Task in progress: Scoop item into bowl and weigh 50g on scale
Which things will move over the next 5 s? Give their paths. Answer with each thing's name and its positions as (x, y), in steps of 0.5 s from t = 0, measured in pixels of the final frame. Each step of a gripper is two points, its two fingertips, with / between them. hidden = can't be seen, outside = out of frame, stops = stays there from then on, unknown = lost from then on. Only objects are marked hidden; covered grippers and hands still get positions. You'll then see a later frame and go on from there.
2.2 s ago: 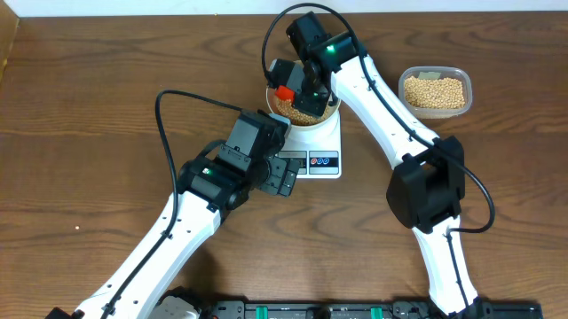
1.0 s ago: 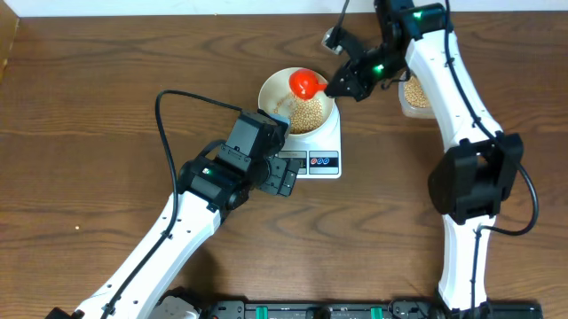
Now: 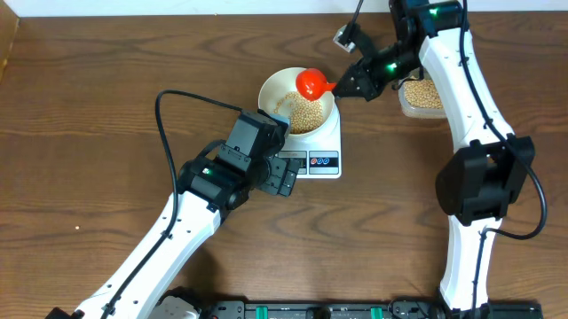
red measuring scoop: (320, 85) (322, 91) (327, 96) (333, 98) (341, 97) (349, 83) (403, 68) (440, 66) (469, 67) (461, 69) (453, 71)
robot's right gripper: (335, 92)/(335, 92) (334, 99)/(334, 99) (337, 103)/(337, 103) (344, 106)/(344, 106) (351, 103)/(351, 103) (357, 95)/(357, 95) (414, 78)/(414, 78) (478, 82)/(478, 82) (470, 80)/(470, 80) (461, 78)/(461, 78) (458, 78)/(458, 78)

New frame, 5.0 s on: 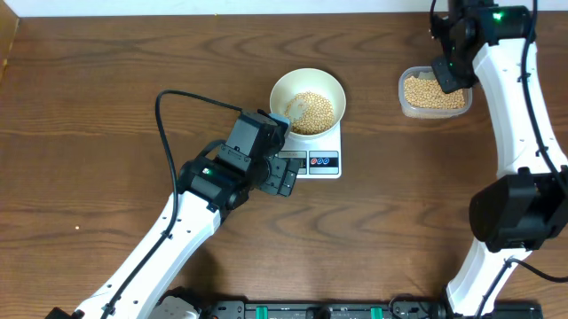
red measuring scoop: (453, 71) (458, 74) (445, 88) (458, 96) (466, 102) (451, 97) (456, 97) (454, 100) stops
robot's right gripper: (458, 78)/(458, 78) (454, 83)/(454, 83) (440, 94)/(441, 95) (442, 98)/(461, 112) (445, 110)/(478, 130) (421, 95)/(453, 112) (433, 119)/(474, 133) (437, 112)/(479, 124) (462, 89)/(509, 98) (492, 103)/(556, 109) (482, 110)/(542, 114)

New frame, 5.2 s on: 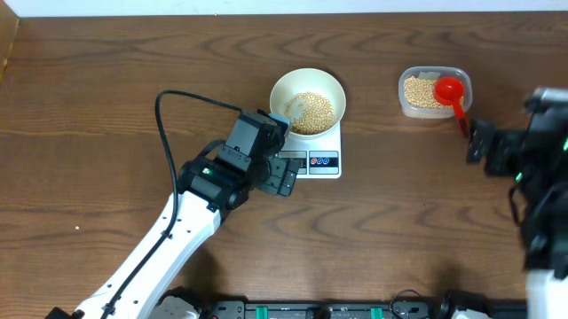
robot's left gripper: (255, 153)/(293, 170) (254, 153)/(293, 170) (255, 153)/(293, 170) (255, 153)/(293, 170) (254, 153)/(293, 170) (255, 153)/(293, 170) (252, 145)/(291, 161) (190, 128)/(233, 137) (158, 153)/(203, 157) (156, 176)/(201, 178) (151, 180)/(196, 181)
robot's right gripper: (472, 119)/(531, 121) (440, 166)/(494, 164) (429, 179)/(480, 177) stops

